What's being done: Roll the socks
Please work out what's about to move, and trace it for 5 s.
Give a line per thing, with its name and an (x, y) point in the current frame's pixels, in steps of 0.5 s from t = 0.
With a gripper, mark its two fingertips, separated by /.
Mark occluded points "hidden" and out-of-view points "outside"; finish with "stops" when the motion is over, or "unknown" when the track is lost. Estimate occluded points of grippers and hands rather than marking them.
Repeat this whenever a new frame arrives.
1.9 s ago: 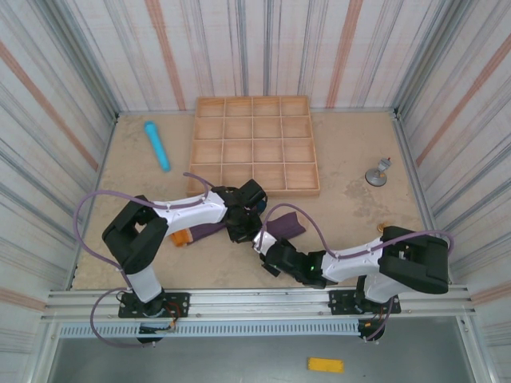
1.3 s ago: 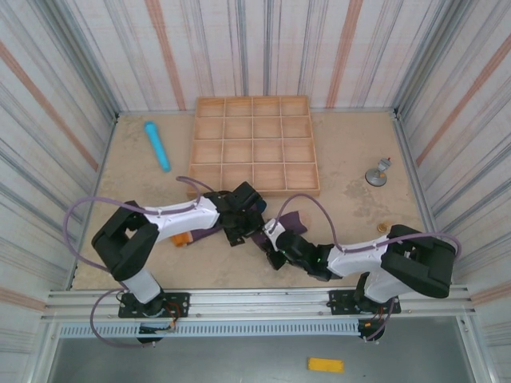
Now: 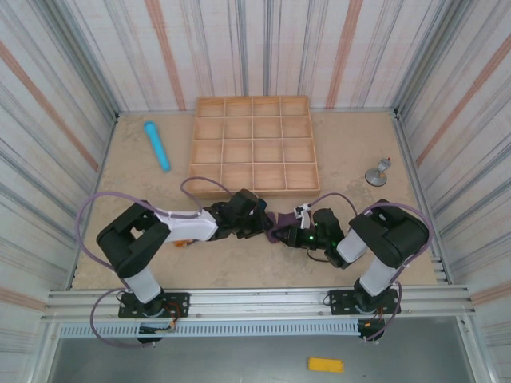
purple sock: (286, 226) (282, 226) (276, 229) (277, 233) (280, 232) (284, 232) (286, 232) (287, 232) (288, 232) (291, 231) (294, 230)
robot's left gripper: (262, 228)/(272, 225) (263, 226)/(265, 226) (250, 236)/(253, 235) (254, 239)/(257, 237) (256, 239)/(258, 238) (257, 239)/(259, 238) (259, 239)/(261, 238) (259, 239)/(261, 238) (249, 243)/(269, 231) (243, 234)/(262, 225) (252, 234)/(269, 227)
robot's right gripper: (273, 234)/(275, 234) (270, 233)/(276, 234) (267, 240)/(281, 234) (266, 259)/(278, 243) (262, 254)/(272, 239) (260, 250)/(272, 235) (259, 247)/(271, 234) (264, 247)/(272, 239) (268, 244)/(269, 243) (281, 239)/(282, 239) (291, 239)/(292, 240)

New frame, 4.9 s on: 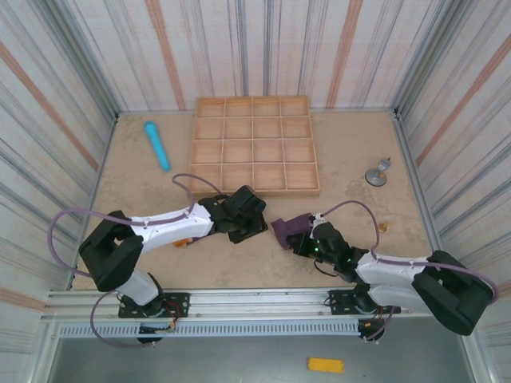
purple sock: (294, 231) (296, 228) (297, 227) (299, 227) (290, 228) (281, 229) stops
robot's left gripper: (249, 235)/(266, 227) (264, 234)/(279, 230) (270, 233)/(282, 230) (280, 229)/(283, 228) (268, 230)/(269, 230) (258, 236)/(260, 235) (258, 235)/(259, 234) (258, 235)/(259, 234) (258, 235)/(259, 235) (246, 239)/(264, 230) (247, 232)/(268, 222)
robot's right gripper: (289, 239)/(290, 239) (289, 238)/(290, 238) (288, 236)/(290, 237) (291, 236)/(293, 236) (292, 241)/(306, 241) (273, 252)/(287, 239) (258, 249)/(267, 236) (257, 246)/(266, 235) (262, 244)/(271, 234) (266, 238)/(267, 236) (270, 234)/(273, 234)

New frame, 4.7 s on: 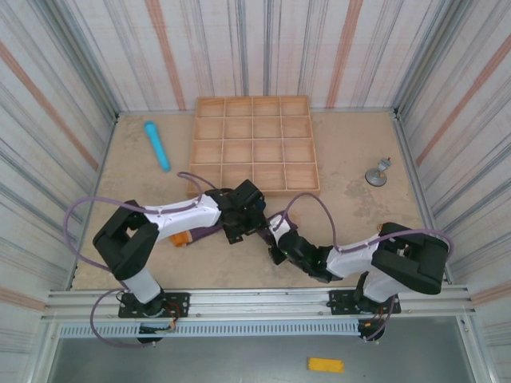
purple sock: (276, 227) (281, 226) (286, 225) (289, 225) (290, 224) (284, 223) (273, 227) (268, 232) stops
robot's left gripper: (243, 238)/(265, 228) (249, 231)/(268, 223) (253, 233)/(270, 228) (262, 229)/(278, 225) (271, 225)/(282, 222) (275, 222)/(277, 222) (257, 229)/(259, 229) stops
robot's right gripper: (267, 236)/(269, 235) (272, 234)/(274, 233) (283, 233)/(285, 233) (283, 231)/(285, 232) (285, 230)/(287, 231) (285, 236)/(296, 239) (279, 250)/(294, 242) (266, 248)/(278, 235) (260, 245)/(273, 232) (260, 242)/(272, 230) (264, 235)/(265, 235)

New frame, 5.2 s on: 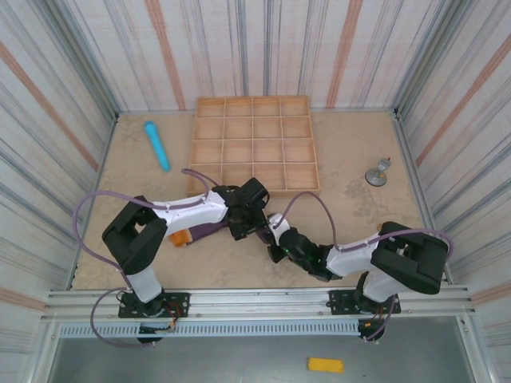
purple sock: (267, 231) (275, 227) (281, 224) (283, 221) (283, 219) (272, 223) (269, 227) (268, 226) (268, 225) (272, 222) (276, 219)
robot's left gripper: (247, 236)/(264, 227) (253, 230)/(272, 222) (259, 231)/(275, 226) (269, 226)/(280, 222) (274, 220)/(278, 219) (262, 222)/(265, 221) (259, 226)/(262, 226) (260, 227)/(263, 226) (260, 227)/(263, 226) (252, 230)/(268, 224) (251, 227)/(272, 220)
robot's right gripper: (265, 234)/(266, 233) (275, 230)/(276, 230) (287, 229)/(287, 229) (285, 227)/(286, 227) (284, 225)/(287, 226) (284, 236)/(298, 235) (271, 246)/(286, 233) (258, 247)/(270, 232) (259, 238)/(270, 227) (267, 231)/(268, 230) (274, 226)/(275, 226)

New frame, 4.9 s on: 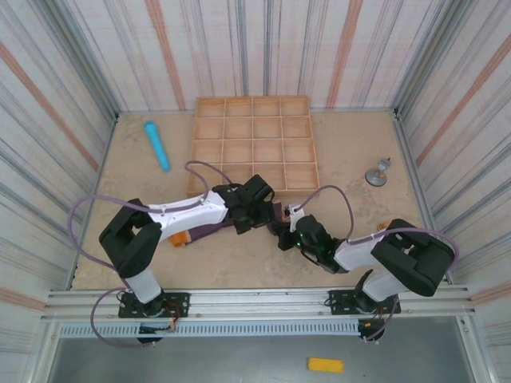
purple sock: (275, 219) (279, 220) (290, 221) (292, 221) (293, 221) (294, 221) (293, 220) (292, 219) (291, 218) (293, 217) (295, 213)
robot's left gripper: (251, 227)/(273, 219) (253, 226)/(270, 221) (266, 218)/(282, 214) (274, 220)/(289, 217) (283, 221)/(295, 219) (289, 219)/(295, 218) (285, 216)/(290, 215) (286, 217)/(291, 216) (284, 217)/(289, 216) (276, 220)/(295, 215) (268, 209)/(287, 205)
robot's right gripper: (274, 226)/(274, 226) (282, 228)/(283, 229) (295, 229)/(295, 229) (296, 228)/(296, 229) (296, 228)/(296, 229) (298, 228)/(302, 233) (299, 228)/(312, 240) (292, 212)/(303, 222) (292, 215)/(295, 218) (296, 220)/(296, 221) (302, 202)/(303, 203)

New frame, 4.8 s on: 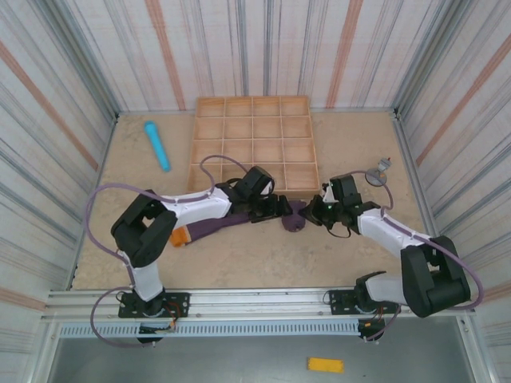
purple sock: (294, 216) (296, 208) (300, 191) (309, 176) (309, 173) (301, 175) (296, 176) (295, 176) (295, 176) (295, 176) hidden
robot's left gripper: (271, 217)/(291, 212) (266, 209)/(285, 205) (269, 206)/(288, 201) (269, 191)/(287, 185) (264, 192)/(281, 186) (258, 197)/(276, 192) (256, 197)/(273, 191) (241, 205)/(262, 199) (211, 210)/(236, 202) (187, 215)/(211, 204) (180, 225)/(204, 214)
robot's right gripper: (300, 213)/(301, 213) (303, 203)/(303, 203) (306, 189)/(307, 190) (316, 172)/(317, 173) (318, 169)/(319, 170) (306, 171)/(307, 171) (296, 174)/(298, 175) (294, 175)/(298, 177) (288, 171)/(303, 179) (285, 172)/(306, 178) (258, 199)/(272, 200)

